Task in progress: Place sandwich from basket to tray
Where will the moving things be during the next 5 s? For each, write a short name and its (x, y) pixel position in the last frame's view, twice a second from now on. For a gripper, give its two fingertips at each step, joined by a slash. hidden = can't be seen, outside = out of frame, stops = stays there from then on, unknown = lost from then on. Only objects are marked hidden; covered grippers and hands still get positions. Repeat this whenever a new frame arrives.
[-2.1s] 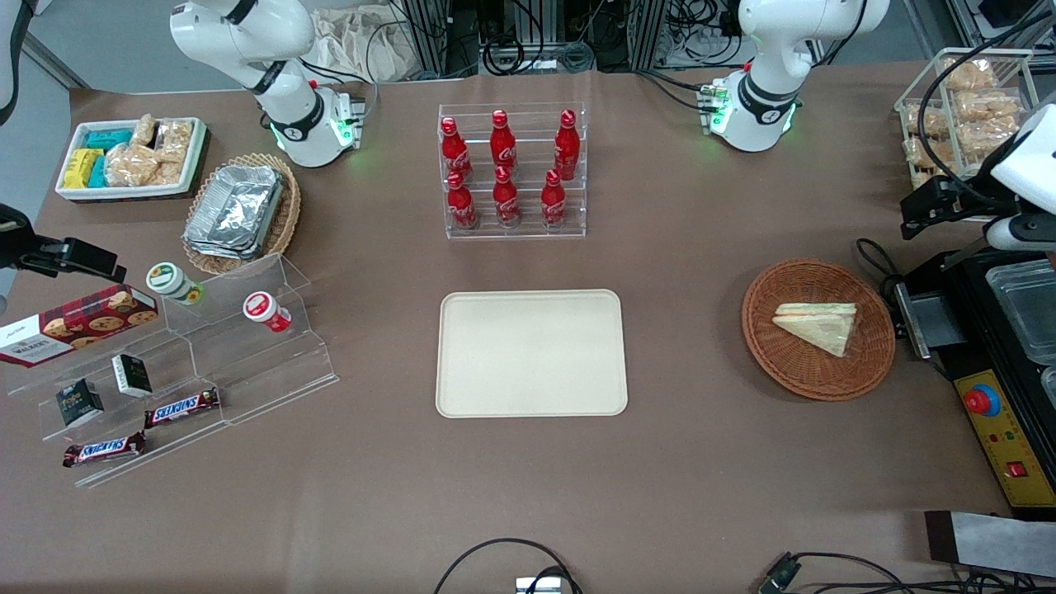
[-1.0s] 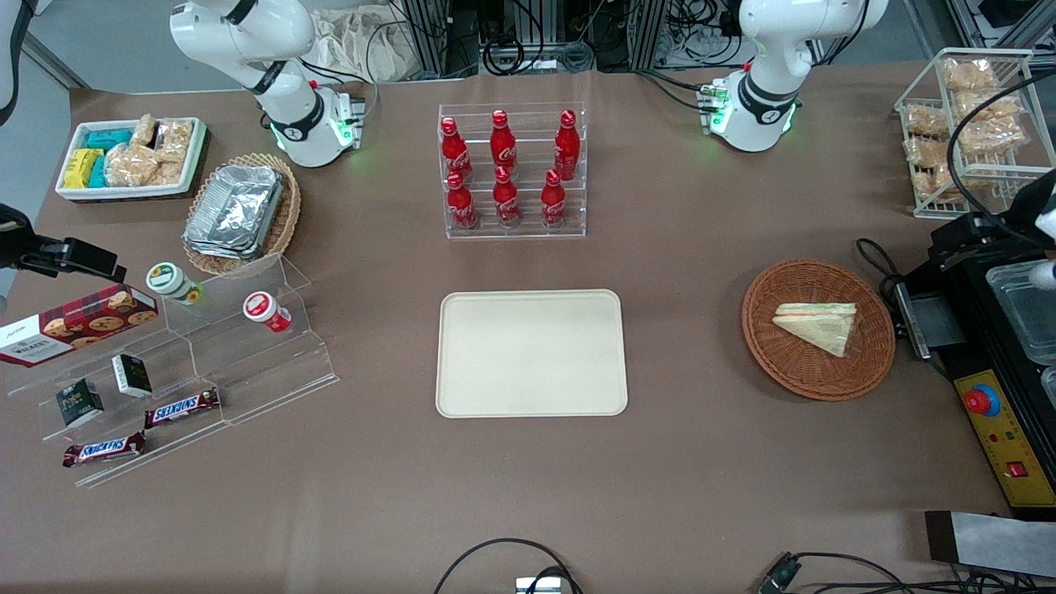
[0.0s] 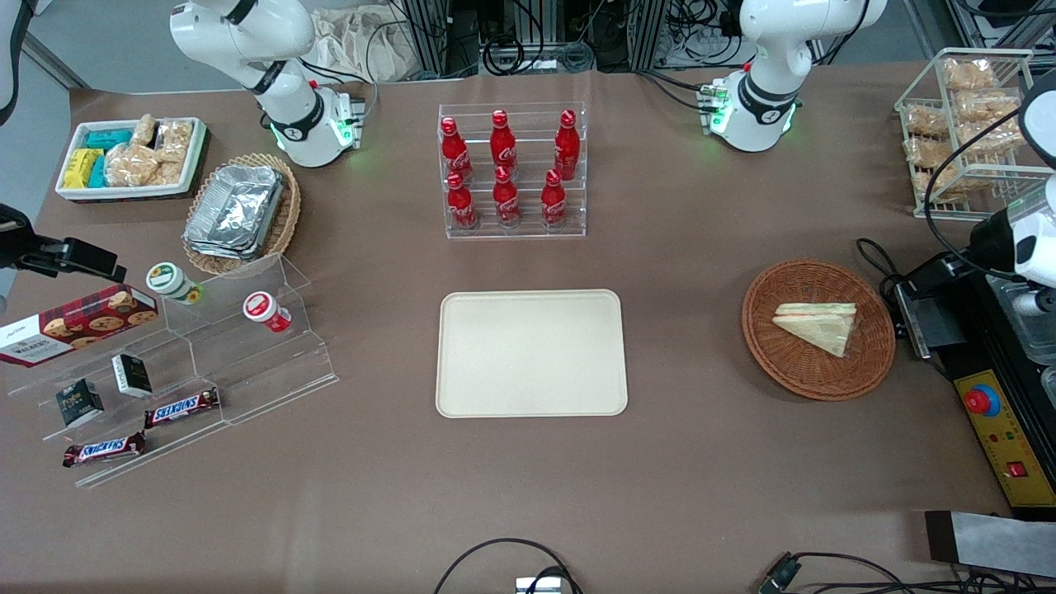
wrapped triangular sandwich: (822, 325) (822, 325) (822, 325) (822, 325) (822, 325) (822, 325) (821, 325) (821, 326) (826, 325) (833, 313) (839, 301)
gripper: (907, 289)/(951, 270) (879, 303)/(912, 278) (862, 312)/(885, 283) (851, 318)/(865, 288) (845, 325)/(857, 295) (833, 330)/(845, 300) (832, 329)/(841, 304) (835, 324)/(838, 317) (841, 326)/(843, 320) (856, 314)/(860, 309) (878, 299)/(885, 294)

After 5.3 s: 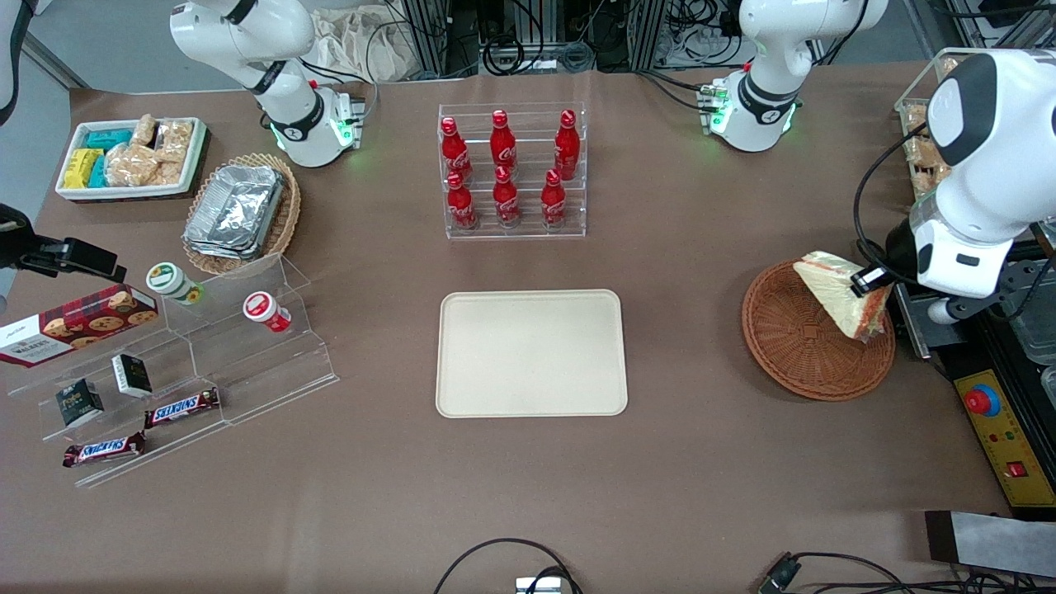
wrapped triangular sandwich: (843, 294) (794, 293) (723, 292) (665, 303) (618, 311) (597, 326) (585, 339) stops
gripper: (858, 292)/(865, 287) (808, 290)/(817, 287) (726, 287)/(735, 286) (667, 297)/(676, 297) (618, 303)/(627, 305) (593, 320)/(603, 322) (582, 336)/(592, 337) (580, 342)/(589, 343) (570, 340)/(594, 342) (566, 345)/(605, 347) (584, 346)/(633, 341)

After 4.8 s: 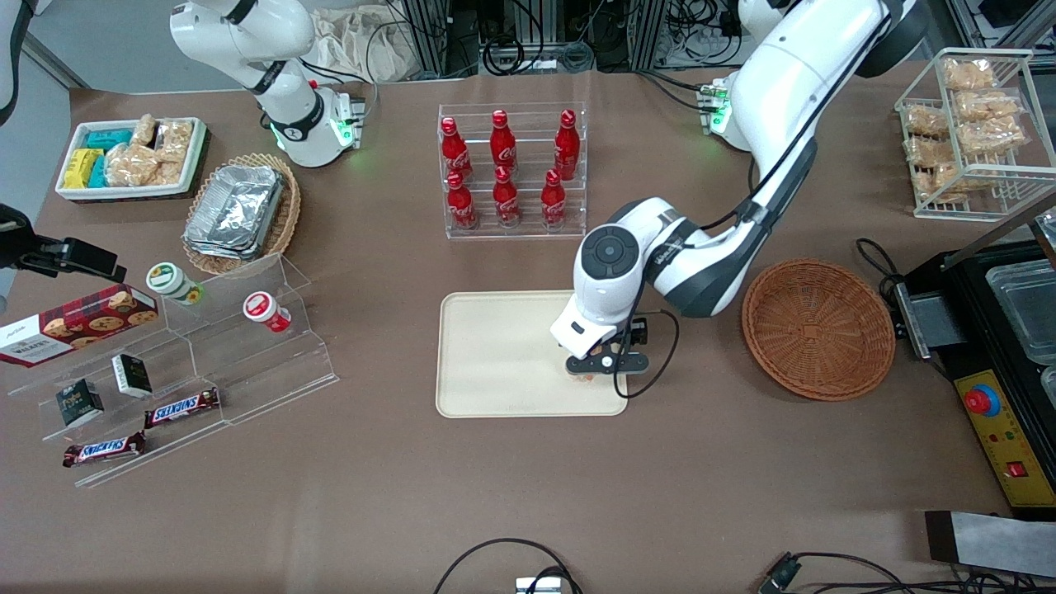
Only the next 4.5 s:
gripper: (579, 348)/(625, 346) (626, 352)/(679, 339) (715, 358)/(771, 338) (767, 363)/(826, 344) (804, 357)/(867, 342) (884, 340)/(953, 330) (935, 300)/(1012, 296) (942, 259)/(1023, 258) (938, 224)/(1018, 223) (915, 222)/(990, 223)

